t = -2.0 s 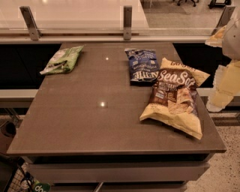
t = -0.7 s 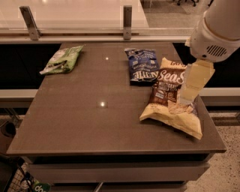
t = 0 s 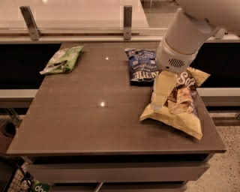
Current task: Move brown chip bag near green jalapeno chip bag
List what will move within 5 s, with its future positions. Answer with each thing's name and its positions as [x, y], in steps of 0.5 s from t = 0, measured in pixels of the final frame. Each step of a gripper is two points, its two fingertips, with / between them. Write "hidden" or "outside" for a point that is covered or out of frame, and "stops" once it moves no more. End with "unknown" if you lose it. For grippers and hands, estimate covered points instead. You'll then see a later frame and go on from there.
brown chip bag: [175, 97] [175, 97] [177, 97] [179, 96] [182, 97] [182, 97] [180, 99] [181, 98] [181, 97] stops
robot gripper: [156, 108]/[159, 59] [152, 115]/[157, 67] [153, 117]/[160, 71] [159, 115]/[165, 68] [172, 112]/[175, 63] [169, 114]/[174, 66] [163, 120]/[172, 78] [164, 119]/[172, 82] [164, 117]/[172, 90] [164, 116]/[172, 92] [164, 116]/[172, 92]

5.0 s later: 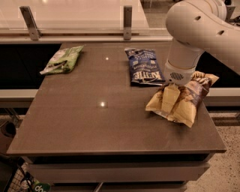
brown chip bag: [182, 96] [184, 93] [189, 79] [189, 68] [179, 64] [168, 60] [164, 59] [146, 57] [126, 60] [106, 64] [86, 69]
robot gripper: [164, 116]/[172, 92] [166, 112]/[172, 94] [171, 99]/[175, 86] [173, 88]/[176, 77] [165, 83]/[169, 72] [158, 78]/[162, 68] [155, 76]/[159, 67] [138, 74]/[142, 64] [119, 76]/[123, 66] [99, 81]/[103, 71] [78, 86]/[83, 76]

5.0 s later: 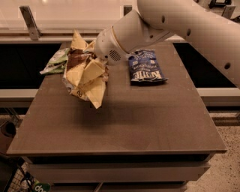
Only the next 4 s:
brown chip bag: [86, 69] [70, 74] [61, 76] [56, 77] [56, 77] [56, 84] [56, 104] stops
robot gripper: [78, 86]/[83, 76] [62, 91]/[66, 81] [52, 93]/[56, 83] [47, 94]/[52, 84] [47, 95]/[51, 84] [46, 99]/[53, 75] [47, 104]/[57, 60] [60, 94]/[72, 45] [77, 76]/[93, 26]

